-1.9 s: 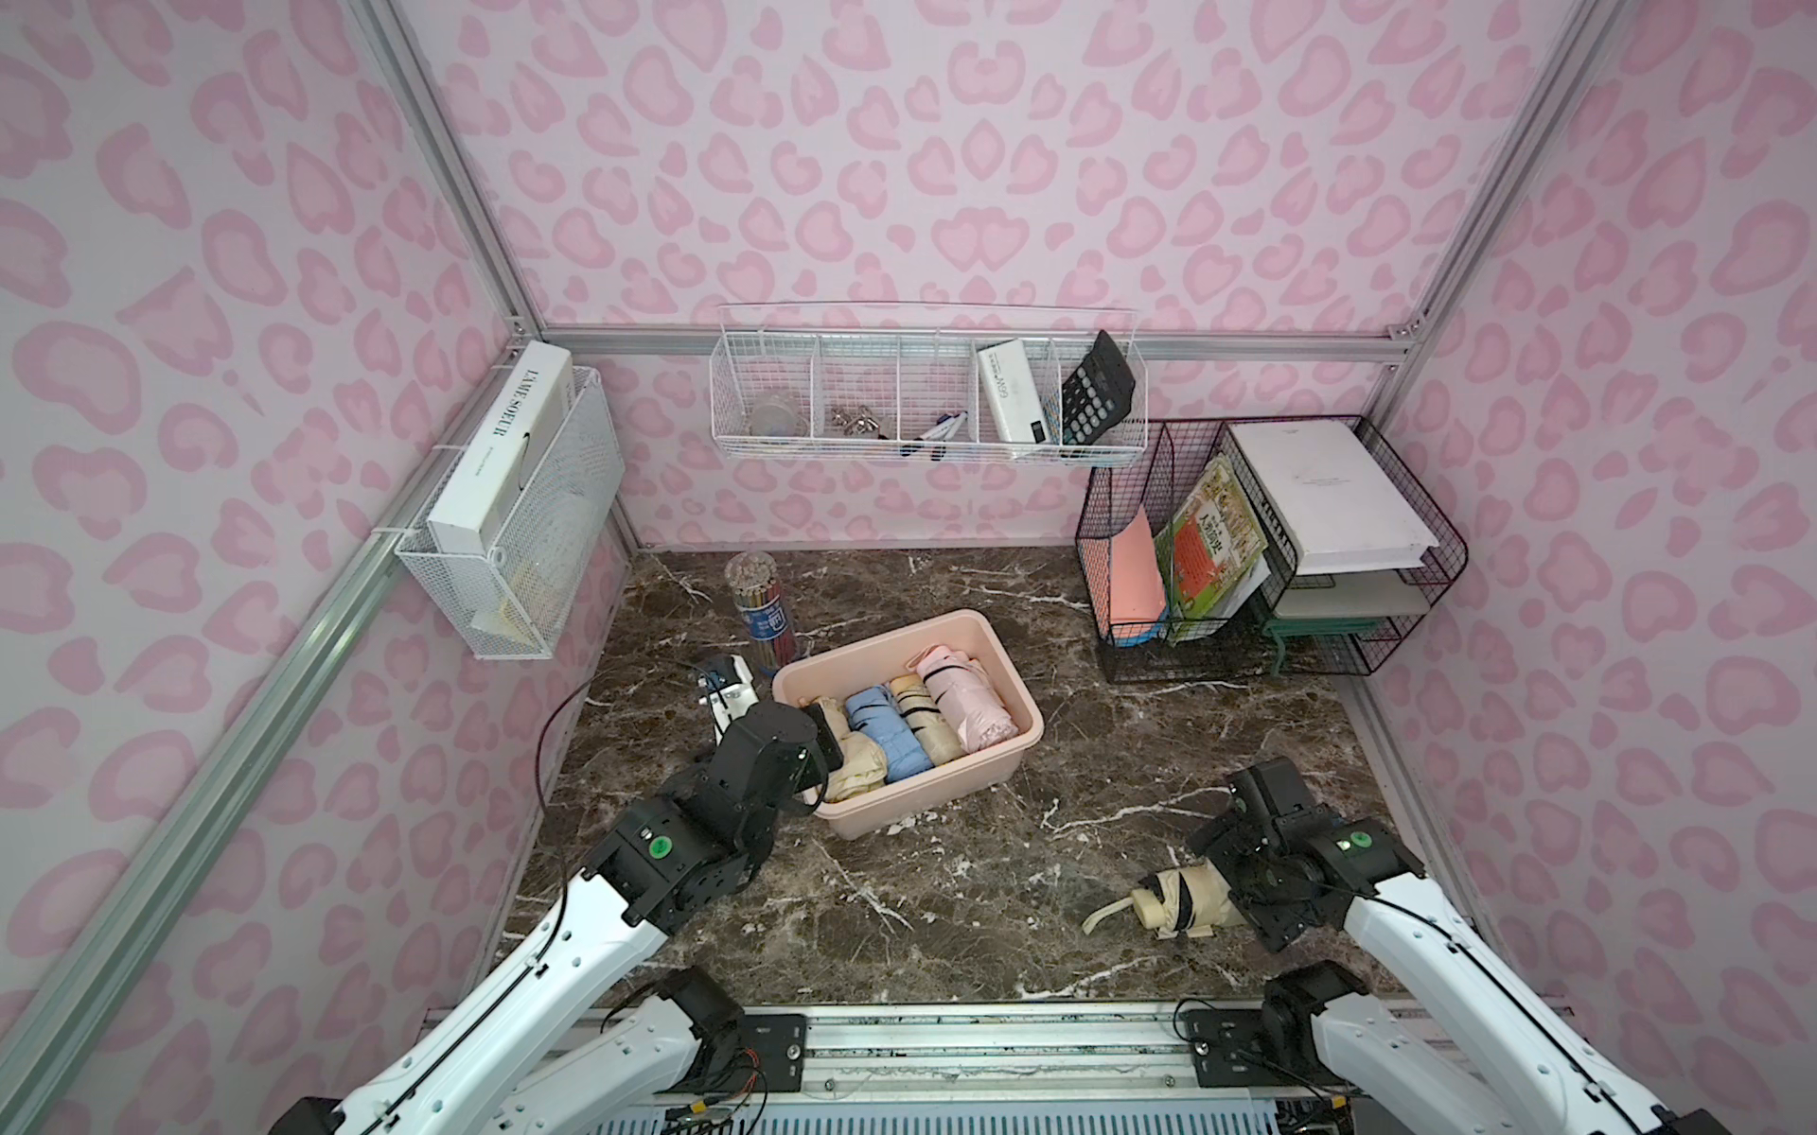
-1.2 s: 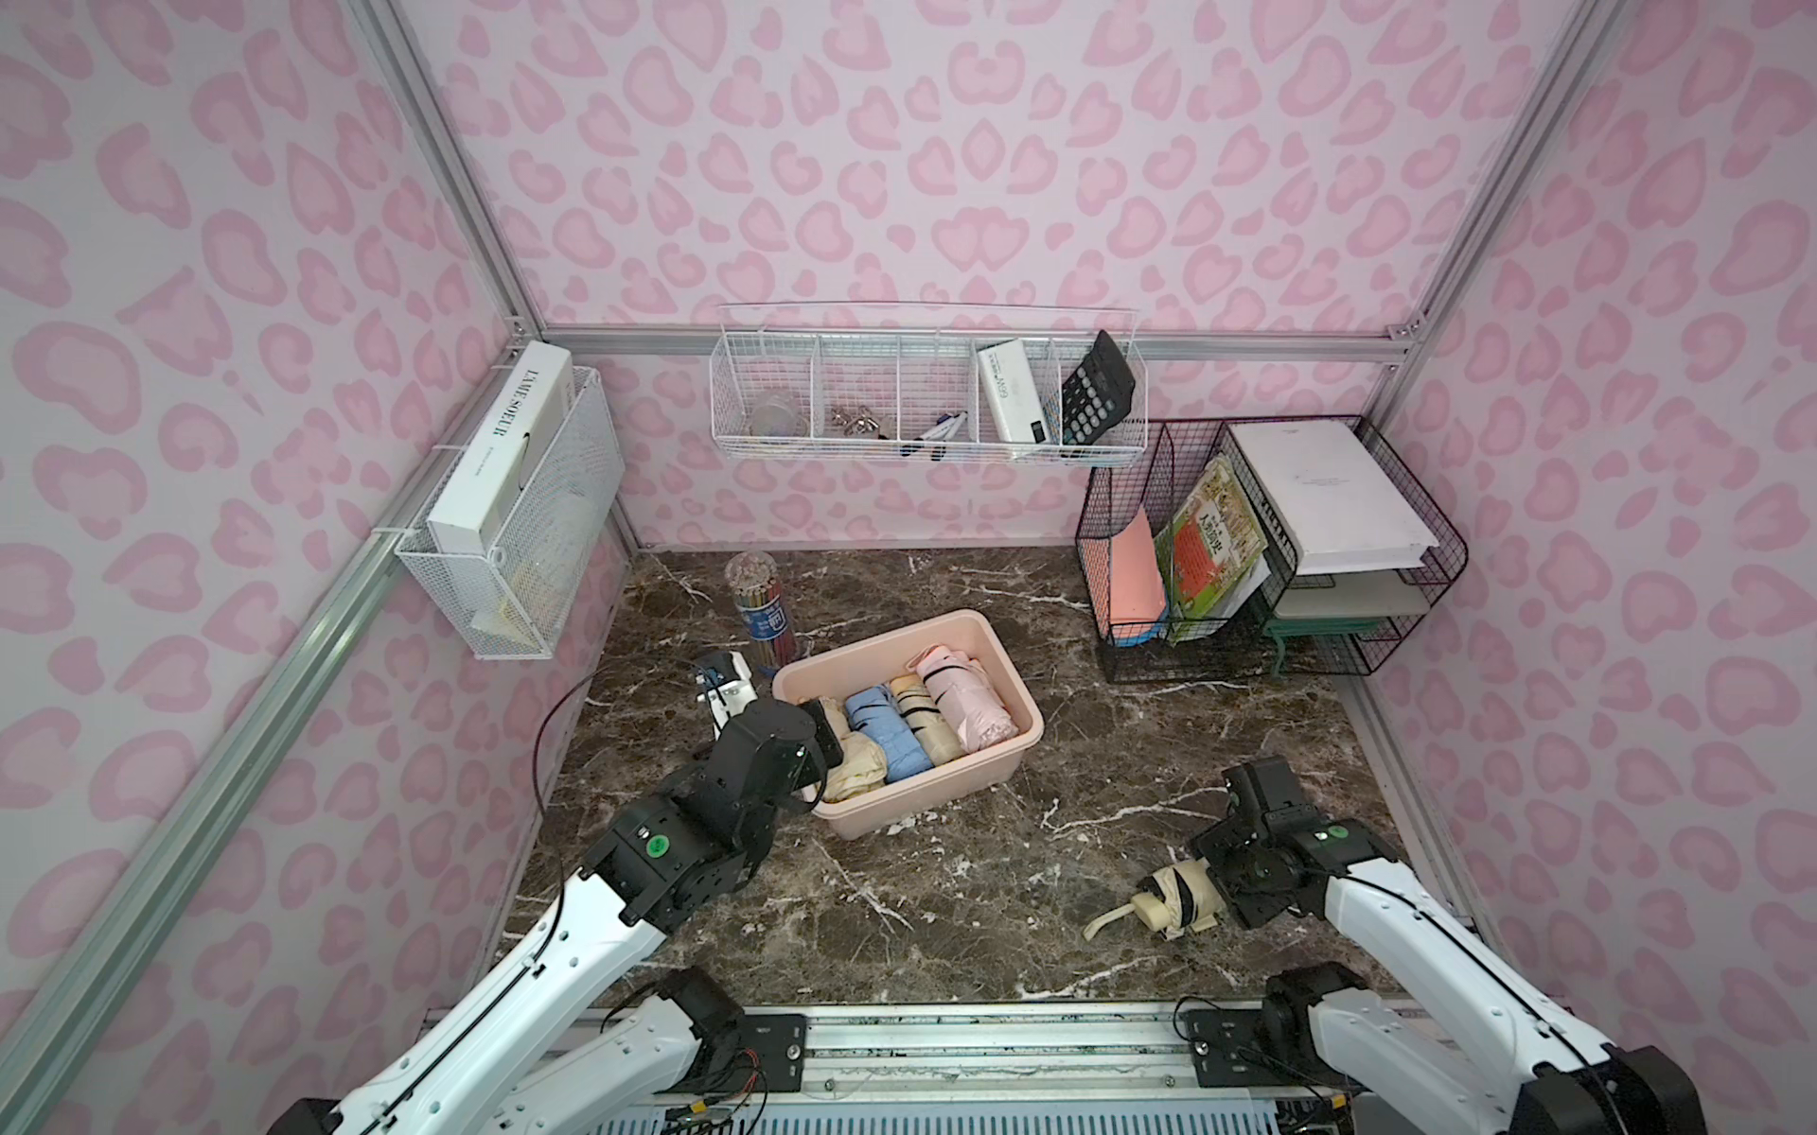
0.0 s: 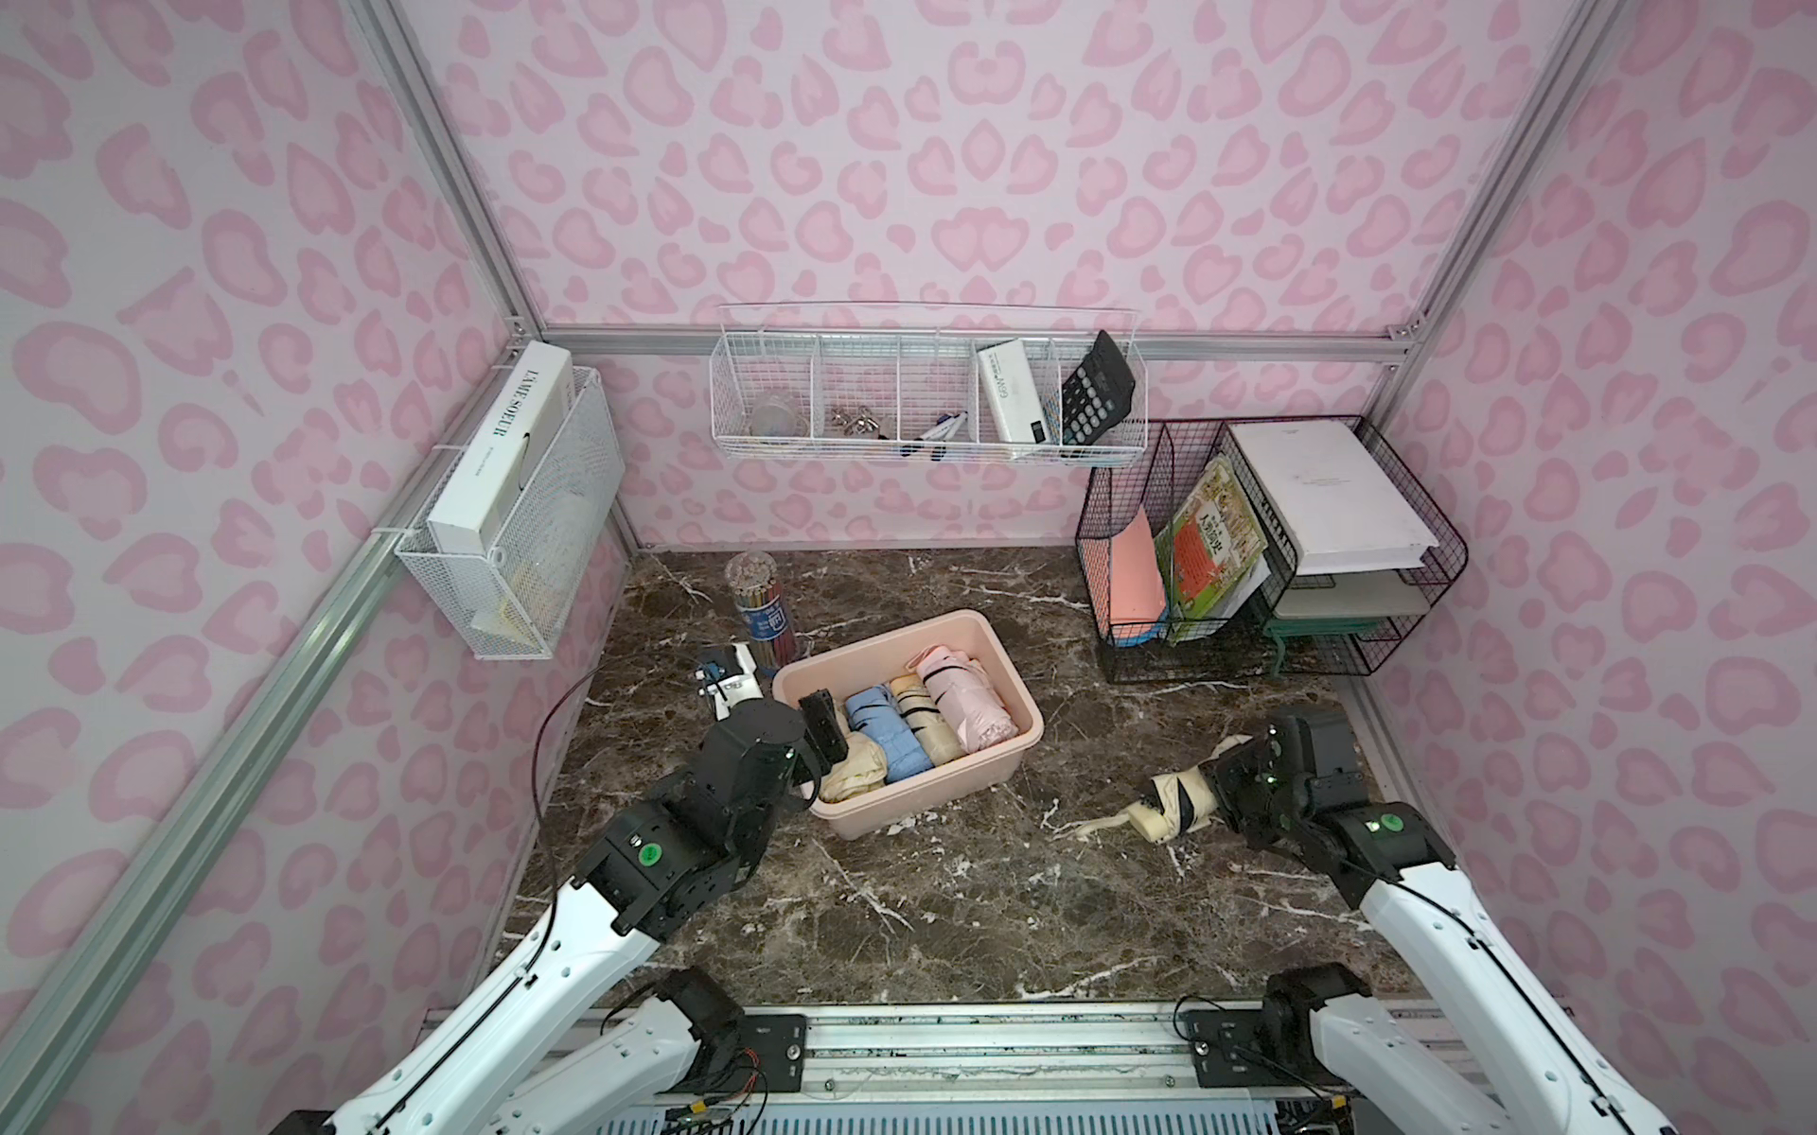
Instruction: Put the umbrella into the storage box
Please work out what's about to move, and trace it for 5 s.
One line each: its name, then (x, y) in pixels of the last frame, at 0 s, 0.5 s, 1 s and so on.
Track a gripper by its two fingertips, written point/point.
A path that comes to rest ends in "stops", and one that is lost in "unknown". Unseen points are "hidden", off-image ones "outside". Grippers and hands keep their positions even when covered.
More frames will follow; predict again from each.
beige folded umbrella: (1181, 800) (1118, 715) (1055, 630) (1012, 619) (995, 626) (994, 633) (977, 674) (976, 714) (980, 740) (980, 758) (980, 767)
robot's left gripper: (764, 720)/(830, 695) (835, 693)/(895, 674) (917, 662)/(967, 646) (964, 656)/(1002, 644) (983, 648)/(997, 644) (980, 660)/(993, 656) (952, 697)/(970, 697) (949, 740)/(968, 743) (961, 761)/(979, 766) (961, 769)/(978, 774) (961, 779)/(978, 783)
robot's right gripper: (1203, 766)/(1211, 783) (1167, 636)/(1174, 650) (1063, 581)/(1070, 592) (996, 585)/(1002, 594) (991, 586)/(996, 596) (1034, 571)/(1051, 590) (1048, 626)/(1088, 593) (1009, 745)/(1022, 663) (999, 775)/(989, 703) (992, 781)/(980, 725) (990, 784)/(981, 745)

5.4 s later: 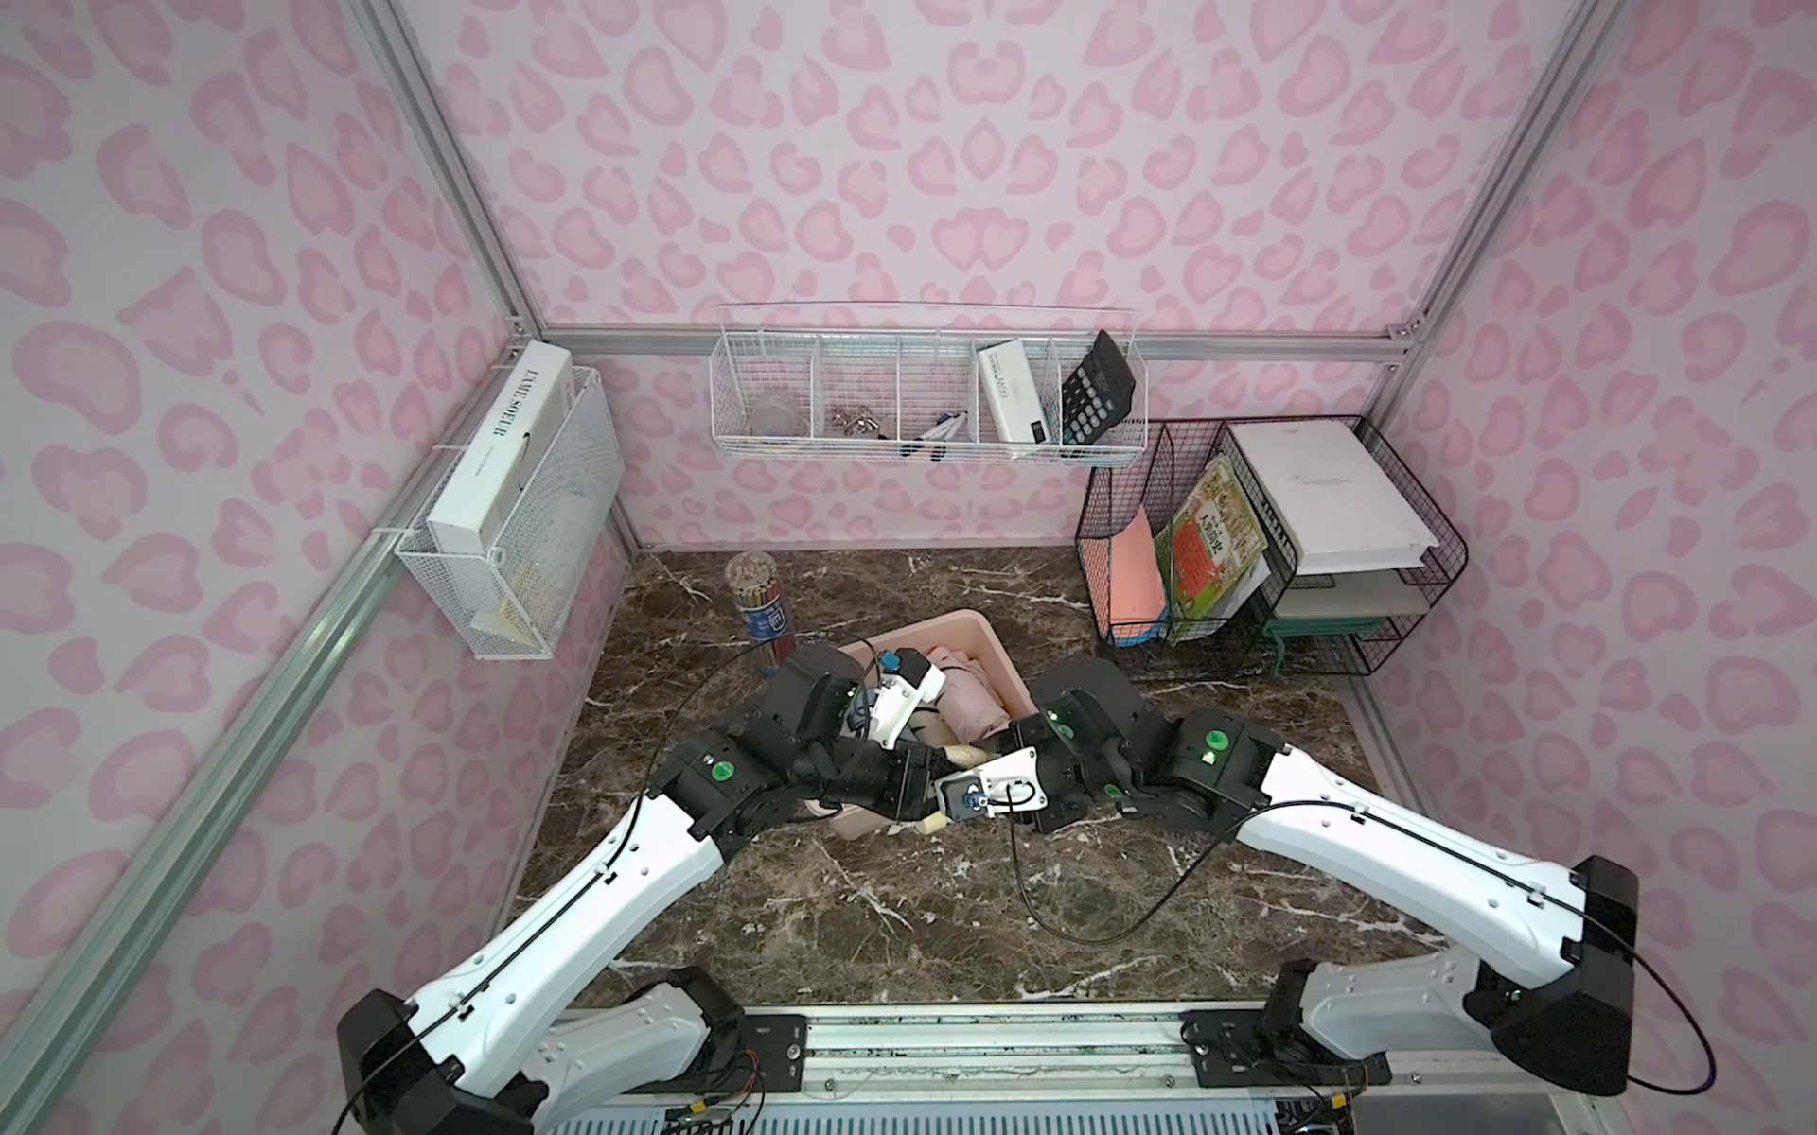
beige folded umbrella: (980, 775) (964, 776) (931, 743) (903, 687) (893, 681) (908, 704) stops
robot's left gripper: (958, 782)/(974, 787) (914, 756)/(963, 774) (775, 732)/(841, 723) (705, 770)/(771, 740) (705, 776)/(771, 744) (706, 778)/(772, 744) (702, 787)/(769, 753) (676, 751)/(743, 712) (645, 768)/(724, 730) (688, 740)/(761, 727) (720, 704)/(786, 704)
robot's right gripper: (985, 790)/(977, 753) (974, 795)/(971, 762) (971, 782)/(975, 752) (909, 729)/(922, 708) (881, 705)/(898, 692) (893, 711)/(912, 701) (888, 713)/(931, 690) (970, 658)/(1029, 632) (1211, 699)/(1290, 718) (1213, 707)/(1288, 714) (1200, 692)/(1274, 691)

